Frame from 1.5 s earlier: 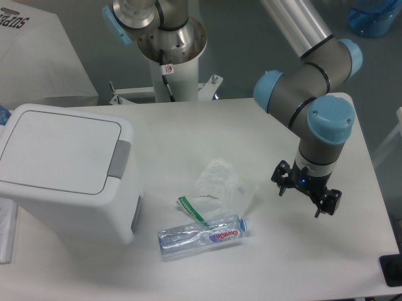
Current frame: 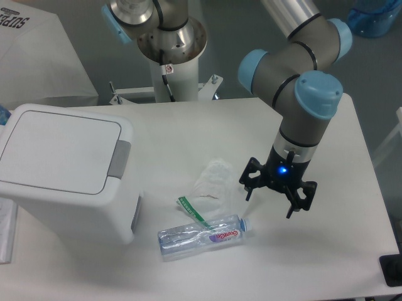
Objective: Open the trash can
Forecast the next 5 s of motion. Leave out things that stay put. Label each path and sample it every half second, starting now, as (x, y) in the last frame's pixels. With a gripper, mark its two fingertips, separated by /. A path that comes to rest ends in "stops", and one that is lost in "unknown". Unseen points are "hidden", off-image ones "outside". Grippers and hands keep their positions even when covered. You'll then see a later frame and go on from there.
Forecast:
white trash can lid: (59, 152) (59, 152) (59, 152) (59, 152) (59, 152) (59, 152) (59, 152) (59, 152) (23, 127) (17, 126) (10, 124)
gripper: (286, 214)/(249, 198) (282, 215)/(245, 199) (278, 212)/(240, 199) (270, 207)/(228, 195) (256, 194)/(212, 182) (208, 183)/(162, 168) (176, 179)/(131, 163) (169, 181)/(126, 166) (169, 182)/(126, 167) (175, 182)/(130, 167) (266, 198)/(221, 187)

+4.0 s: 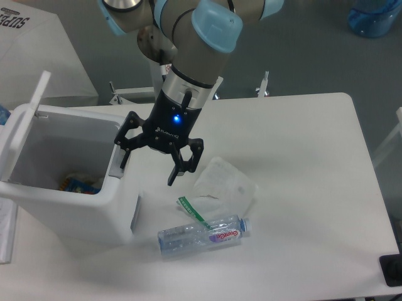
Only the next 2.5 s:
white trash can lid: (23, 127) (17, 126) (10, 124) stops
gripper: (169, 182)/(126, 167) (175, 182)/(130, 167) (266, 198)/(221, 187) (343, 225)/(299, 215) (391, 216)/(344, 205) (393, 211)/(346, 200)

